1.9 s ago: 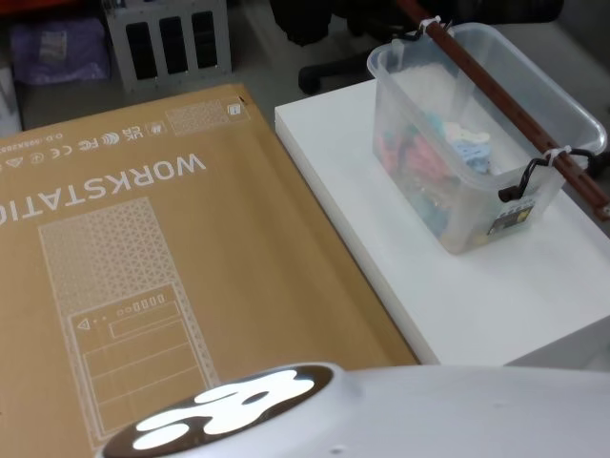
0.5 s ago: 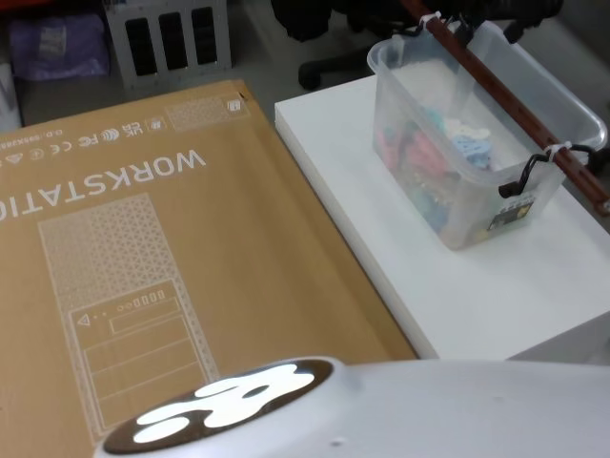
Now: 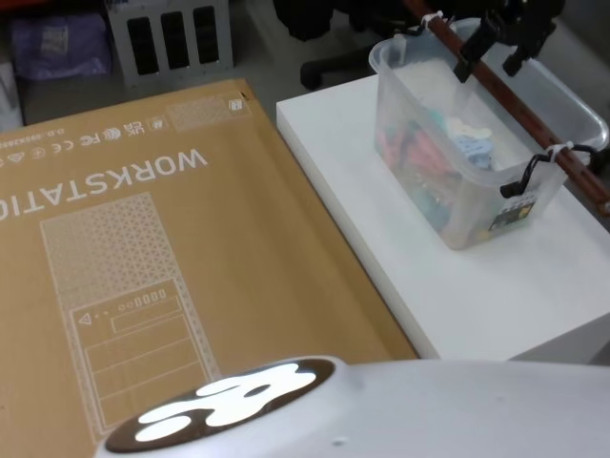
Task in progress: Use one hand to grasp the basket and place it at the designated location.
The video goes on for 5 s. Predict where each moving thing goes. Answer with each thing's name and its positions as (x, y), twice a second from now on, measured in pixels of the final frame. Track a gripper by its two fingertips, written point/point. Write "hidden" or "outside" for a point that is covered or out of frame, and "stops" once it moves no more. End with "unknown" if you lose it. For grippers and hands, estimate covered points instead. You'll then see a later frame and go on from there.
clear plastic basket with brown handle: (482, 133) (482, 133) (482, 133) (485, 135) (487, 135) (486, 122) (484, 103) (481, 84) (460, 78) (440, 71) (406, 69)
robot's right gripper: (496, 102)/(462, 56) (488, 123)/(456, 79) (483, 123)/(454, 83) (475, 112)/(461, 92) (475, 105)/(468, 94) (475, 96)/(468, 85) (476, 84)/(468, 73) (478, 53)/(470, 41) (471, 35)/(461, 23) (448, 23)/(436, 11) (410, 23)/(395, 12)

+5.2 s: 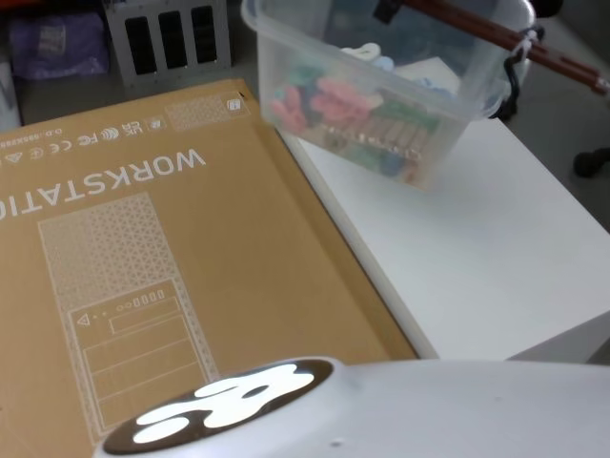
clear plastic basket with brown handle: (389, 71) (341, 88) (298, 113) (284, 171) (265, 221) (244, 256) (234, 278) stops
robot's right gripper: (395, 26)/(380, 16) (354, 52)/(336, 43) (314, 90)/(295, 86) (296, 139)/(277, 139) (282, 196)/(263, 198) (259, 233)/(240, 235) (246, 259)/(227, 262) (245, 277)/(227, 281) (251, 280)/(228, 285) (264, 265)/(208, 275) (269, 226)/(193, 230)

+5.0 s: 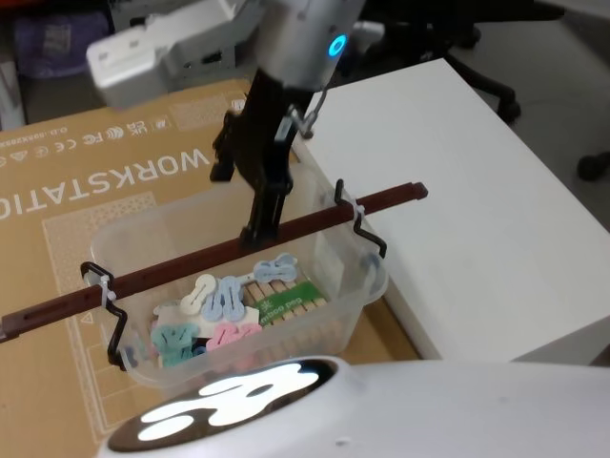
clear plastic basket with brown handle: (237, 281) (237, 281) (237, 281) (237, 281) (237, 281) (237, 281) (237, 281) (235, 280) (228, 269) (223, 246) (230, 212)
robot's right gripper: (270, 224)/(193, 227) (273, 187)/(194, 180) (270, 182)/(190, 173) (260, 201)/(181, 196) (260, 237)/(184, 241) (267, 260)/(196, 270) (268, 266)/(199, 277) (251, 266)/(208, 272) (233, 257)/(222, 258) (227, 242)/(224, 242) (228, 207)/(225, 207)

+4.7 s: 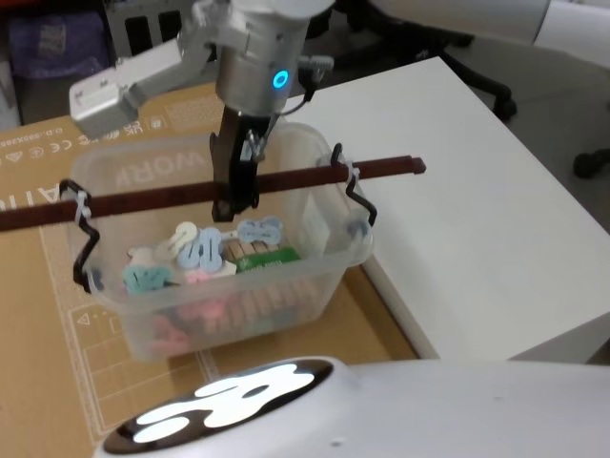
clear plastic basket with brown handle: (222, 236) (236, 196) (251, 155) (275, 110) (326, 68) (382, 48) (432, 55) (471, 72) (486, 92) (482, 109) (476, 121)
robot's right gripper: (225, 232)/(223, 232) (231, 195)/(228, 195) (250, 148)/(247, 147) (274, 96)/(272, 95) (315, 35)/(313, 34) (373, 4)/(371, 3) (420, 16)/(419, 14) (459, 40)/(458, 39) (476, 65)/(475, 63) (469, 82)/(468, 81) (459, 103)/(458, 102)

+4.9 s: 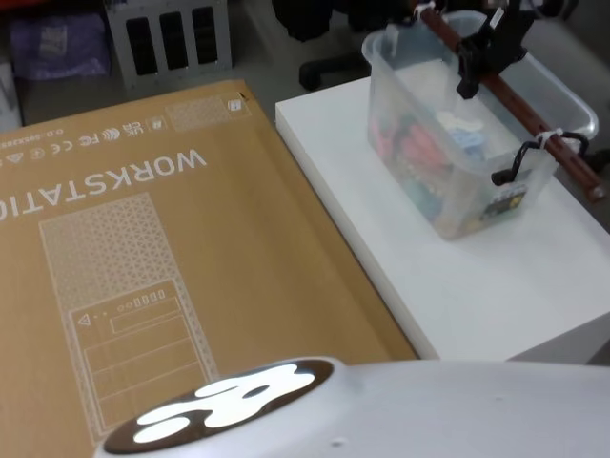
clear plastic basket with brown handle: (476, 120) (476, 122) (482, 111) (490, 98) (494, 98) (495, 107) (495, 117) (493, 122) (488, 121) stops
robot's right gripper: (460, 97)/(459, 96) (457, 109)/(456, 107) (457, 104)/(450, 96) (467, 81)/(445, 49) (473, 89)/(438, 43) (476, 101)/(441, 57) (477, 115)/(440, 75) (479, 129)/(441, 92) (483, 108)/(448, 66) (489, 81)/(455, 36) (502, 69)/(468, 20)

